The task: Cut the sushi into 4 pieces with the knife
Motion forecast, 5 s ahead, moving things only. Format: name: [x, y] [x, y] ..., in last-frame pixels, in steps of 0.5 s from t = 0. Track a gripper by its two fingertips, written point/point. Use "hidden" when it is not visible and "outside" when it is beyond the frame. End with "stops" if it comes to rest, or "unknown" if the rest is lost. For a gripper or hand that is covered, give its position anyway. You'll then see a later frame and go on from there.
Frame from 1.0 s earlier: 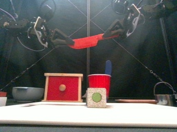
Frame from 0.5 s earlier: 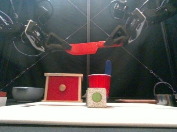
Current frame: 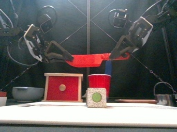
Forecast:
red plastic knife: [95, 60] [98, 70] [100, 79] [101, 82] [101, 84] [100, 96] [99, 91] [99, 76] [101, 76] [102, 84] [103, 93]
left gripper: [73, 59]/[72, 58] [75, 69]/[74, 69] [76, 78]/[75, 77] [77, 80]/[76, 80] [76, 83]/[75, 83] [75, 95]/[74, 94] [77, 90]/[76, 89] [76, 75]/[75, 74] [75, 76]/[74, 75] [76, 83]/[75, 83] [76, 92]/[75, 91]
right gripper: [110, 58]/[111, 57] [115, 70]/[115, 69] [119, 80]/[118, 79] [119, 84]/[118, 82] [119, 87]/[118, 85] [119, 97]/[118, 96] [117, 93]/[116, 91] [118, 78]/[117, 76] [121, 77]/[121, 75] [123, 85]/[122, 83] [125, 95]/[123, 93]

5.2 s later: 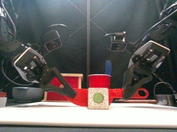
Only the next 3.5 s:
red plastic knife: [103, 96] [103, 96] [100, 92] [100, 77] [103, 82] [106, 92] [108, 97] [111, 97]
toy sushi piece with green centre: [98, 98] [98, 99] [98, 98] [98, 98] [99, 98] [100, 99] [101, 99] [104, 99]
left gripper: [76, 95]/[75, 95] [78, 96]/[77, 95] [76, 93]/[75, 92] [74, 77]/[73, 76] [74, 82]/[73, 81] [76, 92]/[74, 91] [76, 97]/[75, 96] [76, 97]/[75, 96]
right gripper: [125, 99]/[124, 97] [125, 99]/[123, 97] [120, 94]/[119, 92] [122, 78]/[121, 77] [126, 84]/[125, 82] [131, 96]/[129, 93] [136, 101]/[133, 99] [141, 102]/[137, 99]

